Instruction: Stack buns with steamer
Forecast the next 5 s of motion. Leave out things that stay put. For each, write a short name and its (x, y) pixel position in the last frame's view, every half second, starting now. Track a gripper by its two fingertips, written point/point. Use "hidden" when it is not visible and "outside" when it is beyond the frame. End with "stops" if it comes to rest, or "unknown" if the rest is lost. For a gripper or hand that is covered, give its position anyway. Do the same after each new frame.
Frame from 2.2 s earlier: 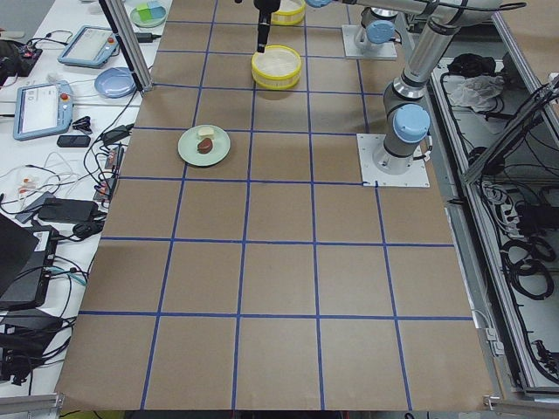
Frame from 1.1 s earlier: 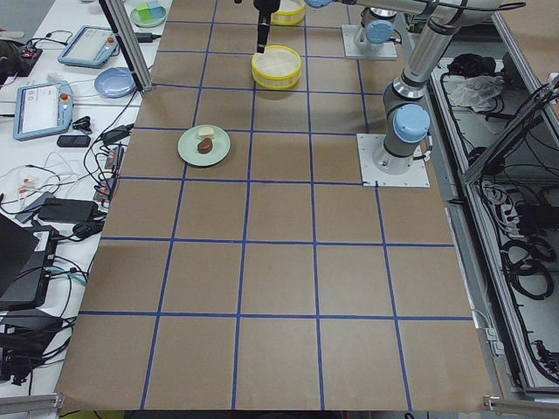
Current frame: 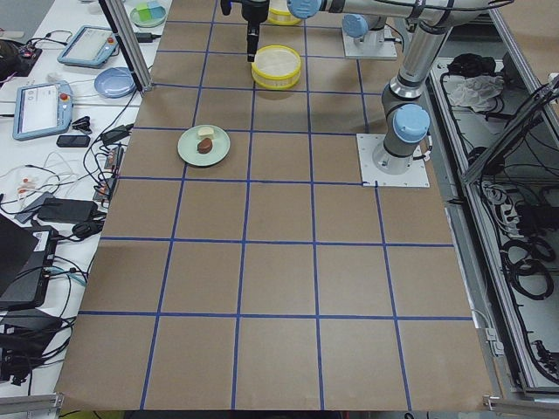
pale yellow bun: (206, 132) (206, 132) (206, 132) (206, 132) (206, 132) (206, 132) (206, 132) (207, 131) (210, 127) (222, 104) (235, 82)
left gripper: (251, 62)/(252, 58) (231, 90)/(232, 85) (211, 118)/(212, 113) (201, 133)/(202, 128) (202, 135)/(203, 130) (204, 137)/(204, 132) (204, 136)/(205, 131) (205, 135)/(206, 130) (208, 130)/(209, 125) (221, 107)/(223, 102) (235, 84)/(236, 79)

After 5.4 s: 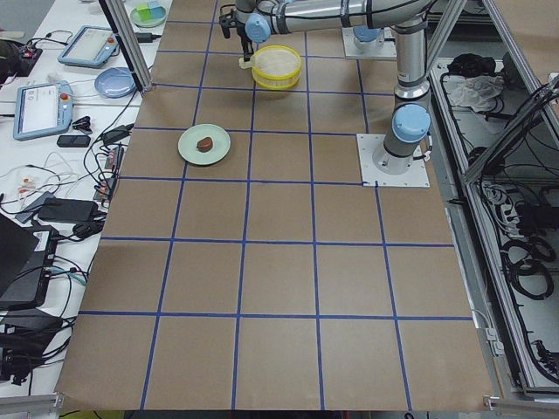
pale yellow bun: (246, 63) (261, 60) (276, 58) (288, 56) (287, 54) hidden hidden hidden hidden hidden hidden
yellow steamer tier: hidden hidden hidden hidden hidden (282, 14) (280, 32) (278, 45) (278, 49) (277, 52) (277, 54)
left gripper: (246, 64)/(248, 59) (259, 61)/(262, 57) (272, 59)/(275, 54) (278, 58)/(282, 54) (259, 64)/(263, 60) (238, 89)/(241, 84) (225, 116)/(226, 111) (215, 137)/(215, 132) (211, 144)/(212, 137) (208, 151)/(209, 142) (207, 149)/(208, 141)

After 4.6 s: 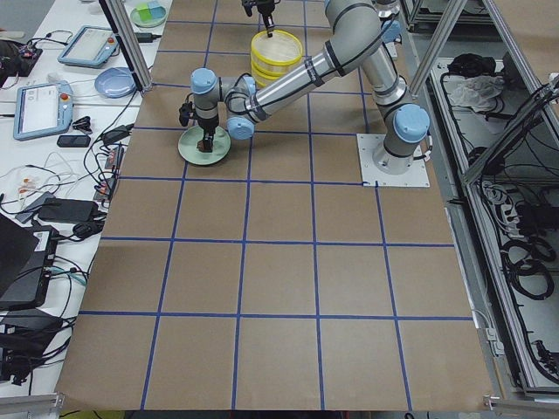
brown bun: (204, 145) (204, 143) (204, 140) (213, 115) (234, 80) (253, 52) (265, 52) (273, 53) stops
left gripper: (207, 152)/(209, 143) (207, 148)/(208, 140) (206, 145)/(208, 138) (216, 119)/(217, 113) (237, 84)/(238, 78) (257, 56)/(258, 51) (268, 54)/(271, 49) (274, 53)/(277, 48) (266, 51)/(269, 46) (259, 50)/(262, 45) (257, 51)/(259, 47)

